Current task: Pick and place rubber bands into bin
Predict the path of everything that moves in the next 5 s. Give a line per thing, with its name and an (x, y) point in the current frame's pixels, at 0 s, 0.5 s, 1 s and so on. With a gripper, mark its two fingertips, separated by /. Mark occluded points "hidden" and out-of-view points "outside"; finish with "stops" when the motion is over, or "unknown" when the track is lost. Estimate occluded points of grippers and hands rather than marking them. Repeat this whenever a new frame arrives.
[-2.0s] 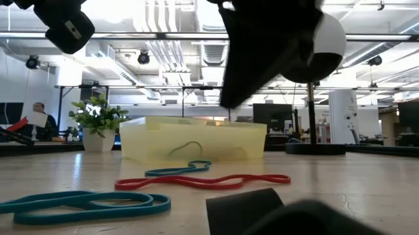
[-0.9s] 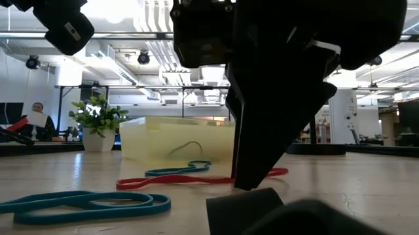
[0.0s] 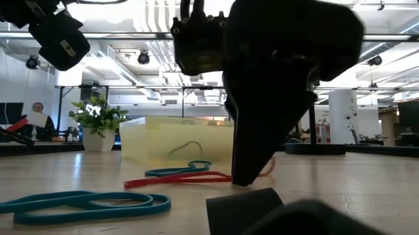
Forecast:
red rubber band: (200, 176) (194, 176) (196, 176) (214, 128) (215, 79) (207, 93) (221, 142) (227, 155) stops
robot's left gripper: (77, 24)/(60, 0) (78, 24)/(61, 0) (78, 24)/(61, 1) (78, 25)/(61, 2) (81, 28)/(66, 5) (89, 19)/outside (92, 18)/outside (92, 18)/outside (106, 3)/outside (125, 32)/(107, 3) (92, 103)/(59, 90)
robot's right gripper: (237, 183)/(236, 176) (233, 209)/(235, 201) (227, 176)/(227, 176) (226, 115)/(226, 115) (220, 37)/(220, 37) (210, 58)/(210, 58) (206, 83)/(208, 83) (196, 69)/(203, 74) (209, 38)/(211, 46) (277, 41)/(272, 49) (343, 60)/(336, 71)

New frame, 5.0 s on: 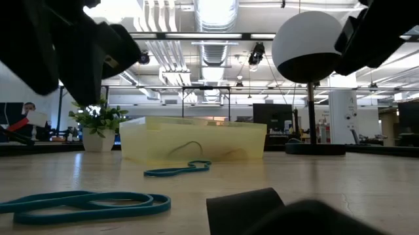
teal rubber band: (83, 207) (83, 207) (81, 207) (80, 208) (81, 208) (159, 156) (201, 101) (195, 100) (183, 110) (176, 145) (175, 153)
robot's left gripper: (92, 103)/(59, 90) (119, 155)/(92, 147) (117, 172)/(88, 172) (92, 224)/outside outside (187, 123)/(187, 123) (212, 42)/(212, 42) (206, 57)/(206, 57) (185, 72)/(185, 72) (161, 106)/(161, 107) (165, 84)/(164, 84)
robot's right gripper: (343, 60)/(336, 71) (360, 76)/(346, 93) (372, 78)/(353, 96) (382, 78)/(360, 96) (377, 79)/(357, 95) (375, 79)/(358, 95) (374, 79)/(358, 95) (367, 79)/(354, 94) (353, 74)/(345, 89) (313, 63)/(312, 79) (264, 79)/(268, 96)

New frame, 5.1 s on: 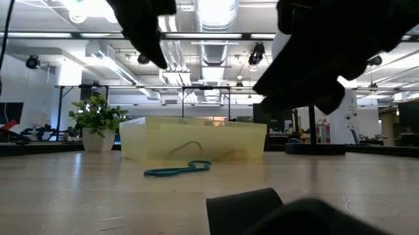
teal rubber band: (178, 169) (178, 169) (178, 169) (260, 169) (312, 176) (321, 178) (320, 178) (315, 176) (301, 165) (287, 155) (253, 125)
robot's left gripper: (164, 73)/(163, 71) (143, 26)/(140, 14) (121, 33)/(116, 19) (122, 32)/(118, 19) (132, 25)/(129, 12) (135, 24)/(132, 11) (135, 25)/(133, 12) (136, 23)/(133, 10) (136, 23)/(134, 9) stops
robot's right gripper: (257, 91)/(261, 106) (183, 95)/(192, 105) (152, 156)/(162, 159) (254, 180)/(256, 179) (287, 115)/(287, 118) (285, 139)/(283, 142) (302, 152)/(286, 149) (305, 184)/(286, 177) (320, 194)/(311, 190) (310, 181)/(310, 181) (254, 104)/(254, 104)

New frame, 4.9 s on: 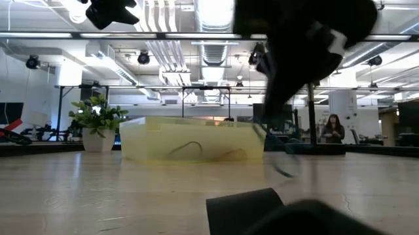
teal rubber band: (276, 147) (218, 102) (207, 133) (204, 154) stops
robot's left gripper: (137, 22)/(135, 8) (141, 18)/(139, 4) (141, 18)/(139, 5) (141, 22)/(139, 9) outside (150, 4)/outside (125, 16)/(119, 4) (107, 29)/(97, 18) (106, 32)/(94, 20) (109, 52)/(98, 41) (111, 67)/(101, 58)
robot's right gripper: (269, 123)/(269, 123) (210, 64)/(210, 64) (208, 88)/(208, 88) (198, 86)/(202, 89) (202, 26)/(205, 34) outside/(296, 6) (328, 10)/(322, 18) (324, 24)/(321, 31) (331, 41)/(327, 47) (333, 66)/(329, 71) (330, 101)/(328, 104)

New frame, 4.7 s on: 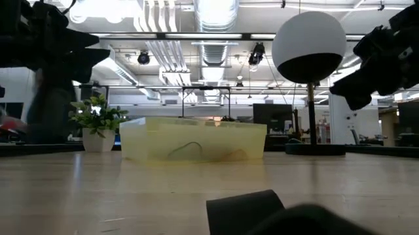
robot's left gripper: (110, 63)/(100, 52) (111, 67)/(101, 57) (110, 52)/(98, 44) (105, 52)/(92, 45) (105, 52)/(91, 45) (106, 58)/(92, 52) stops
robot's right gripper: (332, 85)/(328, 88) (323, 98)/(322, 101) (318, 62)/(316, 64) (330, 58)/(327, 59) (332, 60)/(329, 62) stops

